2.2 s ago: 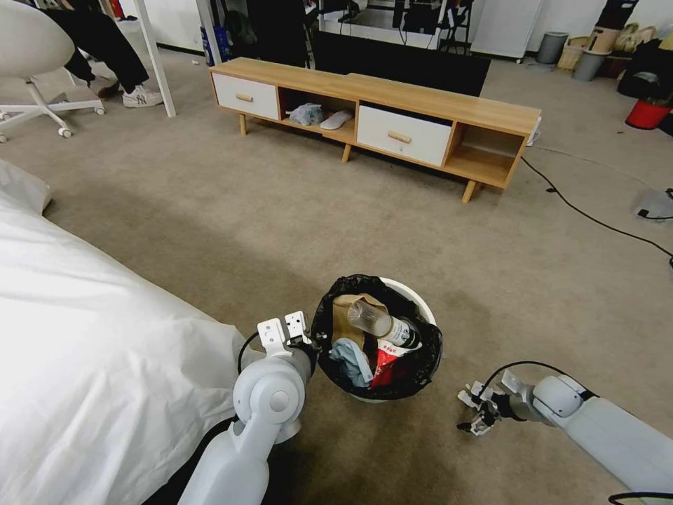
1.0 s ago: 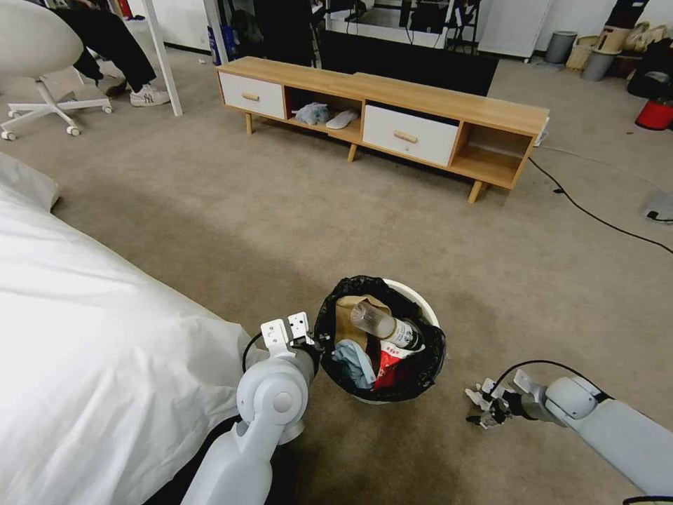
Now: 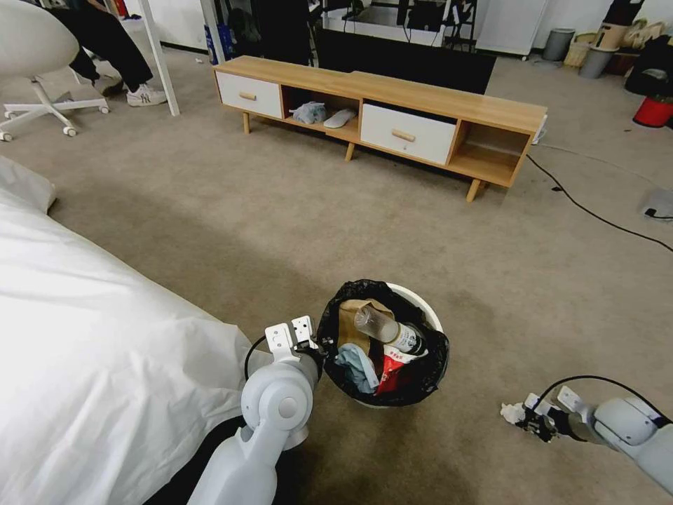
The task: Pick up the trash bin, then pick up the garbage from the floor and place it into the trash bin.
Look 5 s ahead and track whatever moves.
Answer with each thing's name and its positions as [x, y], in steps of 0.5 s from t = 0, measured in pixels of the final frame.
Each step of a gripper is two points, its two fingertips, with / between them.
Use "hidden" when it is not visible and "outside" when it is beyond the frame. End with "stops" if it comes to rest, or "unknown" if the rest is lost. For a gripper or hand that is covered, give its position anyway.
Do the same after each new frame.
white trash bin with black liner: [384, 344] [382, 345] [382, 346] [384, 344] [380, 344] [380, 343] [382, 343] [387, 343] [395, 341] [401, 339] [403, 337]
crumpled white tissue: [517, 415] [518, 403] [525, 393] [538, 369] [523, 326] [507, 280] [479, 245] [441, 242] [414, 267] [403, 292] [403, 305]
robot's left gripper: [328, 340]/[328, 339] [326, 342]/[327, 342] [326, 342]/[327, 342] [327, 340]/[328, 339] [324, 337]/[325, 337] [322, 337]/[323, 337] [325, 337]/[326, 336] [331, 337]/[332, 337] [338, 335]/[339, 335] [347, 330]/[348, 330] [348, 330]/[349, 330]
robot's right gripper: [521, 419]/[518, 425] [517, 411]/[517, 412] [526, 402]/[526, 402] [539, 378]/[539, 378] [525, 335]/[525, 335] [500, 286]/[499, 286] [477, 251]/[477, 251] [434, 248]/[434, 249] [406, 278]/[405, 278] [395, 306]/[395, 307] [397, 318]/[397, 318]

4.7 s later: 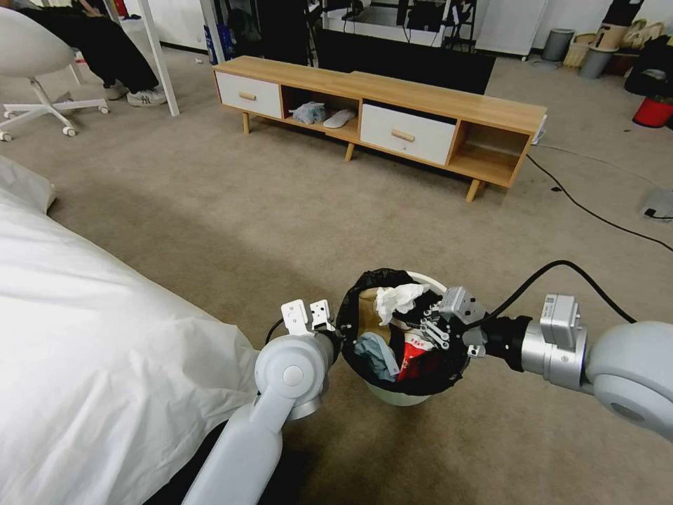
crumpled white tissue: [401, 301] [404, 307] [408, 313] [409, 317] [411, 318] [416, 315] [397, 339] [394, 339] [391, 340] [388, 340] [384, 340]
robot's right gripper: [395, 313]/[395, 313] [399, 321]/[399, 321] [401, 328]/[401, 328] [406, 326]/[404, 330] [414, 318]/[402, 338] [418, 316]/[400, 343] [415, 314]/[398, 342] [414, 314]/[397, 342] [411, 302]/[393, 332] [432, 252]/[395, 294] [487, 219]/[439, 254]

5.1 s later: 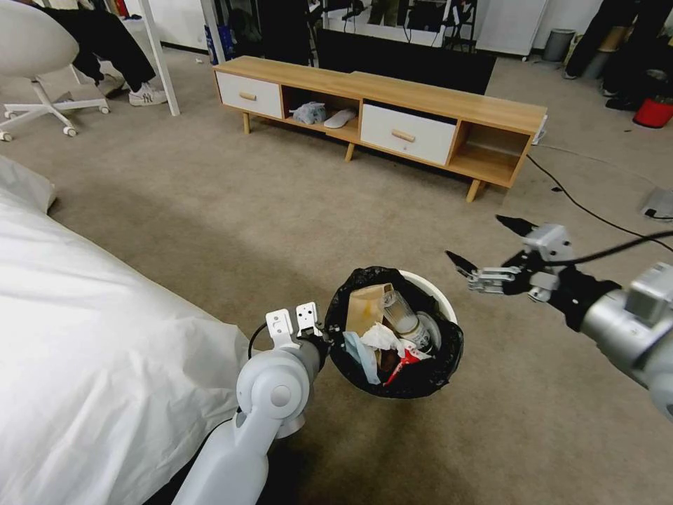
crumpled white tissue: [384, 340] [382, 343] [385, 345] [388, 347] stops
robot's right gripper: [505, 219]/[453, 254] [564, 232]/[501, 264] [618, 239]/[542, 269] outside/[590, 304] outside/[600, 307] stops

